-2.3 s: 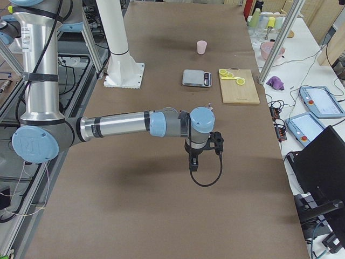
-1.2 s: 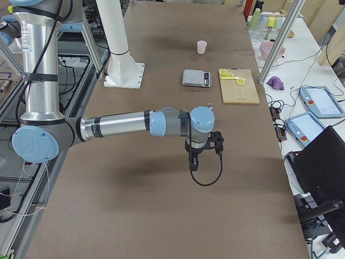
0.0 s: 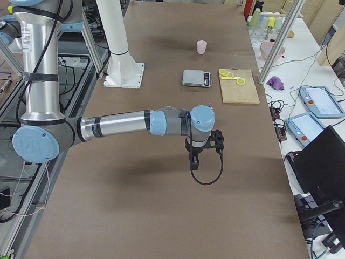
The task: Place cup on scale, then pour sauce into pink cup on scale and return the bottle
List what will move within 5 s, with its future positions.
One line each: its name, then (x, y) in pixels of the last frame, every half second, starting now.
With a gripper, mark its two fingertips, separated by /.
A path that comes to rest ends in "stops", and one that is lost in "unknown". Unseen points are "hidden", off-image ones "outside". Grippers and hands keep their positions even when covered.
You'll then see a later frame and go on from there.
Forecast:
robot's left gripper: outside outside outside outside outside (207, 9)/(207, 13) (204, 25)/(206, 30) (200, 34)/(201, 40) (200, 39)/(200, 44) (200, 41)/(201, 46) (200, 43)/(200, 45)

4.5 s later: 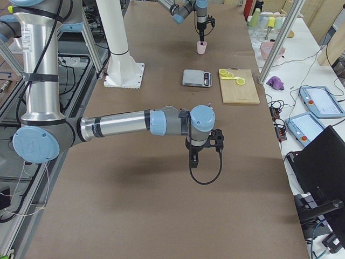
pink cup: (202, 47) (201, 47) (202, 46) (207, 40) (207, 45) (204, 54) (202, 62) (197, 67) (196, 68) stops
robot's left gripper: (200, 41)/(201, 46) (200, 43)/(201, 45) (200, 43)/(200, 43) (205, 36)/(205, 36) (207, 36)/(207, 36) (202, 49)/(202, 49) (199, 59)/(200, 59) (195, 63)/(195, 64) (193, 65)/(193, 65) (193, 67)/(193, 67) (192, 62)/(195, 66)

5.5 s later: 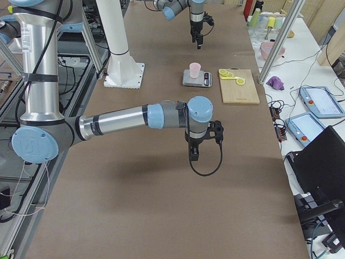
robot's left gripper: (193, 44)/(198, 50) (197, 28)/(201, 34) (198, 24)/(202, 30) (198, 25)/(201, 31) (198, 25)/(201, 31) (198, 25)/(201, 32) (198, 26)/(201, 33) (199, 27)/(202, 33) stops
robot's right gripper: (191, 139)/(193, 157) (193, 130)/(194, 148) (192, 109)/(194, 126) (188, 102)/(191, 116) (183, 101)/(186, 115) (184, 105)/(188, 117) (186, 111)/(189, 123) (188, 111)/(191, 122) (189, 114)/(193, 125) (190, 115)/(194, 126) (192, 116)/(196, 127)

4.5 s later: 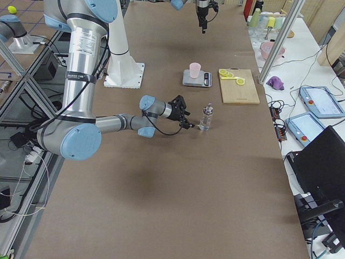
robot's right gripper: (190, 115)/(194, 126) (191, 116)/(196, 127) (195, 120)/(200, 130) (199, 119)/(204, 129) (201, 118)/(206, 127) (202, 116)/(207, 125) (203, 112)/(208, 122) (204, 112)/(209, 123) (204, 114)/(209, 124) stops

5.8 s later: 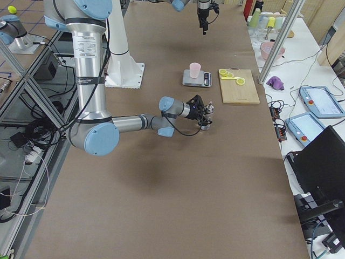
clear glass sauce bottle: (207, 117) (212, 103) (215, 90) (206, 84) (199, 80) (199, 80) (199, 79) (200, 78) (201, 77) (203, 77) (204, 75)
robot's right gripper: (208, 115)/(211, 123) (217, 106)/(220, 114) (216, 90)/(219, 95) (207, 83)/(209, 84) (200, 85)/(202, 83) (200, 84)/(202, 80) (201, 82)/(203, 77) (202, 83)/(204, 76) (205, 81)/(206, 74) (207, 78)/(207, 70) (207, 77)/(207, 69)

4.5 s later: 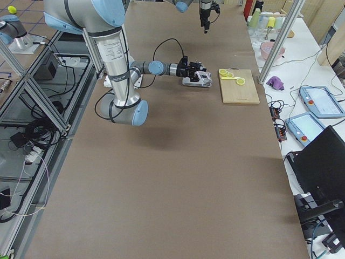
clear glass sauce bottle: (203, 77) (204, 75) (204, 74) (205, 72) (205, 72) (205, 76) (207, 75) (209, 73) (211, 74) (214, 88) (216, 102)
robot's left gripper: (201, 28)/(205, 34) (202, 27)/(205, 33) (202, 27)/(205, 33) (202, 26)/(205, 33) (202, 27)/(206, 33) (203, 27)/(206, 33) (203, 27)/(206, 33) (203, 26)/(207, 32) (205, 24)/(208, 30) stops
robot's right gripper: (206, 78)/(207, 71) (207, 77)/(207, 69) (208, 76)/(207, 68) (209, 74)/(208, 66) (209, 73)/(208, 66) (209, 79)/(208, 73) (207, 79)/(208, 77) (210, 75)/(212, 74) (216, 76)/(218, 78) (221, 87)/(222, 93) (222, 103)/(221, 111)

